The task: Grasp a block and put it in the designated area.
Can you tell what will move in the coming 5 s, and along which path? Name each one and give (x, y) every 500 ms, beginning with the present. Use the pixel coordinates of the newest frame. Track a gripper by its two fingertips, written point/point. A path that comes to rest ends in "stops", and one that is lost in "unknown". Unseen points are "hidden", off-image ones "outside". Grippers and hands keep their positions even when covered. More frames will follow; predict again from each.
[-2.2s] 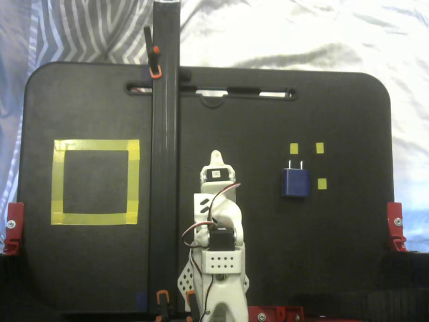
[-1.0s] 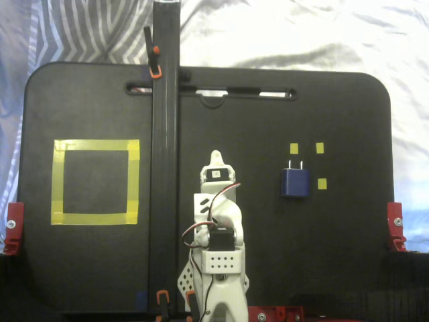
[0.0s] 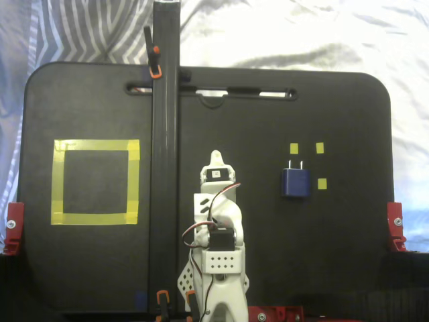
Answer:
white robot gripper: (216, 152)/(216, 157) (216, 152)/(216, 157) (221, 145)/(222, 150) (227, 138)/(229, 142) (239, 148)/(243, 151) (268, 162)/(273, 164) (293, 173)/(298, 175) (304, 182)/(309, 183) (305, 182)/(310, 184) (270, 180)/(311, 184) (267, 182)/(312, 184)

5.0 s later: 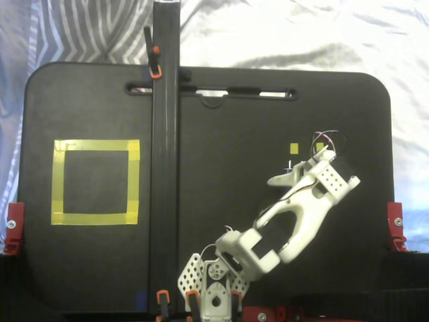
white robot gripper: (267, 182)/(312, 184) (267, 182)/(312, 184) (278, 183)/(312, 184) (275, 179)/(305, 181) (267, 173)/(297, 176) (259, 168)/(290, 172) (215, 164)/(244, 162) (170, 160)/(199, 152) (137, 163)/(165, 155) (111, 171)/(140, 165) (85, 178)/(115, 176)

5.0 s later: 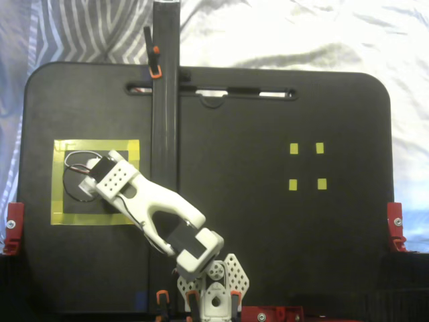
white robot gripper: (85, 178)/(115, 176) (82, 178)/(111, 176) (81, 178)/(110, 176) (68, 177)/(110, 176) (66, 172)/(109, 173) (68, 167)/(107, 168) (79, 157)/(108, 160) (107, 138)/(118, 144) (151, 112)/(156, 116) (208, 90)/(211, 94) (224, 97)/(225, 101)

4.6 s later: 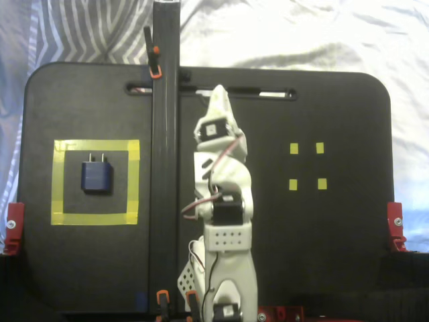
white robot gripper: (219, 85)/(222, 89) (225, 99)/(226, 104) (227, 113)/(227, 117) (219, 124)/(219, 129) (216, 139)/(216, 143) (215, 148)/(215, 153) stops

